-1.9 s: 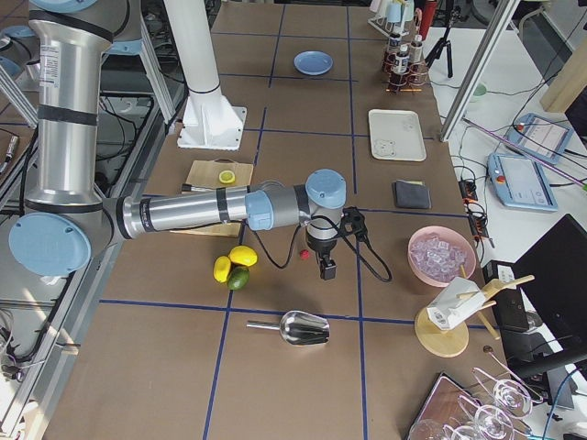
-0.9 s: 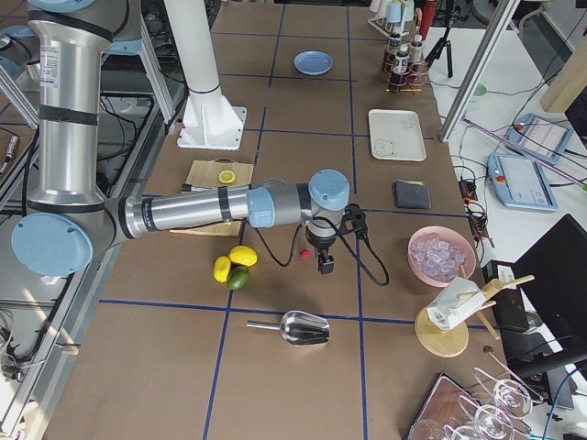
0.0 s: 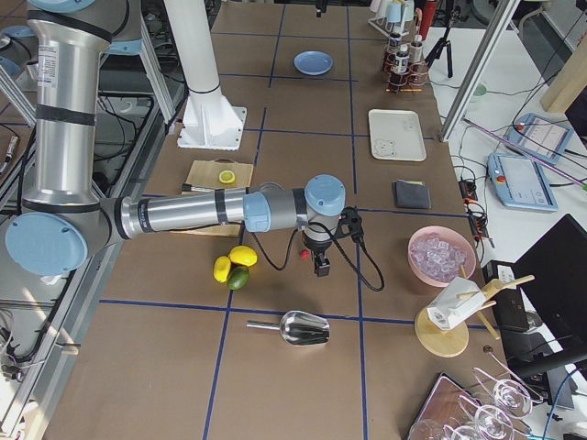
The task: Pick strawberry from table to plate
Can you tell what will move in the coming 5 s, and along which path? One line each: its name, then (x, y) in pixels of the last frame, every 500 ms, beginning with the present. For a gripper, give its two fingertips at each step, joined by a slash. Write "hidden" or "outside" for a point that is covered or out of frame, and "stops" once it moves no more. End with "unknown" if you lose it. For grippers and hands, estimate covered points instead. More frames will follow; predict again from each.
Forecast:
blue plate: (313, 62) (313, 62) (313, 62) (313, 63) (315, 64) (317, 65) (313, 94) (308, 123) (306, 127) stops
robot's left gripper: (321, 20)/(317, 24) (316, 41)/(312, 45) (315, 49)/(311, 53) (314, 55)/(311, 58) (314, 56)/(314, 57) (316, 67)/(316, 67) (304, 105)/(305, 105) (302, 116)/(302, 116) (301, 117)/(301, 117) (300, 116)/(301, 118) (301, 111)/(302, 115)
robot's right gripper: (310, 242)/(318, 270) (310, 241)/(319, 270) (310, 241)/(318, 270) (310, 240)/(319, 269) (311, 239)/(320, 268) (311, 239)/(319, 267) (310, 238)/(319, 266) (310, 235)/(319, 263) (313, 229)/(322, 257) (309, 229)/(316, 257) (303, 235)/(305, 259)

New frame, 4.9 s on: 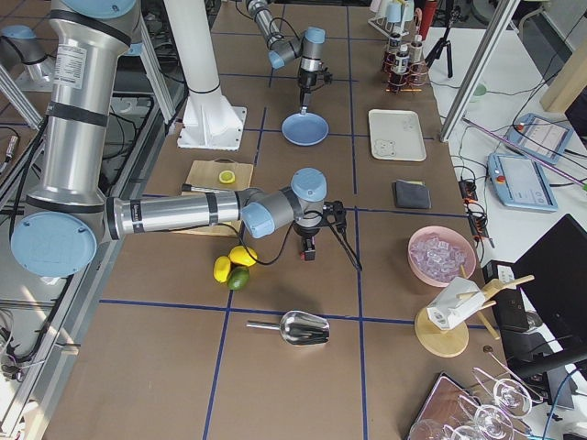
red strawberry: (304, 254) (304, 254) hidden hidden hidden hidden hidden hidden hidden (305, 129) (305, 129)
robot's left gripper: (301, 112)/(302, 116) (303, 110)/(305, 114) (304, 109)/(305, 113) (303, 109)/(305, 113) (303, 109)/(305, 113) (304, 105)/(305, 109) (308, 84)/(309, 87) (309, 71)/(310, 74) stops
robot's right gripper: (304, 232)/(307, 257) (300, 241)/(302, 264) (301, 242)/(303, 263) (305, 245)/(306, 263) (306, 252)/(306, 261) (313, 226)/(314, 234) (318, 164)/(317, 171) (310, 126)/(307, 132) (308, 122)/(306, 128) (306, 128)/(304, 133) (307, 128)/(304, 134)

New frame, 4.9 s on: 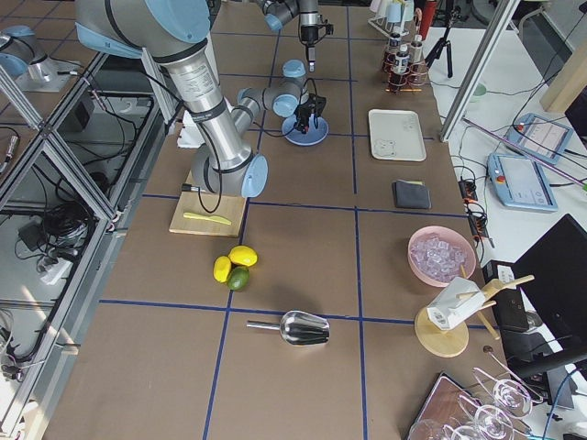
robot's left gripper: (309, 71)/(311, 74) (309, 71)/(311, 74) (309, 69)/(310, 72) (312, 61)/(311, 65) (319, 41)/(316, 46) (321, 16)/(315, 22) outside/(315, 6) outside/(313, 4) outside/(309, 1) outside outside/(304, 1)
robot's right gripper: (307, 129)/(304, 134) (309, 125)/(304, 136) (307, 123)/(299, 139) (301, 146)/(297, 164) (305, 178)/(303, 198) (308, 225)/(311, 249) (310, 254)/(316, 283) (311, 255)/(319, 285) (307, 257)/(314, 287) (304, 255)/(311, 285) (304, 249)/(311, 279)

